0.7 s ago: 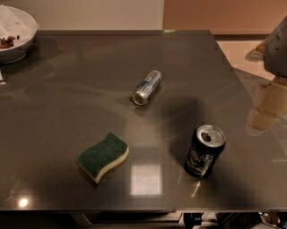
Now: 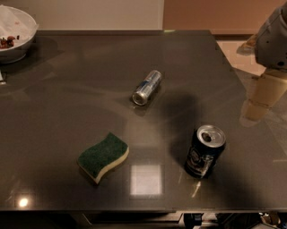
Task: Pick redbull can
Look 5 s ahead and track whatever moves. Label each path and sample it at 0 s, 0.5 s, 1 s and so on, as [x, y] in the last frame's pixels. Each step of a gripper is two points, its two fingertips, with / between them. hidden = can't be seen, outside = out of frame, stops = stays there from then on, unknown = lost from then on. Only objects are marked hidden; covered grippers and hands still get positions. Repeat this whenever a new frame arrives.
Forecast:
silver and blue Red Bull can: [147, 88] [147, 88] [147, 88] [147, 88] [147, 88] [147, 88] [147, 88] [147, 88] [147, 87] [147, 85] [149, 79]
robot gripper: [238, 52]/[246, 124] [213, 44]/[227, 106] [187, 35]/[208, 88] [155, 42]/[184, 88] [138, 51]/[172, 91] [129, 60]/[165, 94] [128, 66]/[164, 96] [127, 73]/[162, 97] [131, 79]/[156, 96] [136, 82]/[152, 93] [138, 75]/[155, 86]

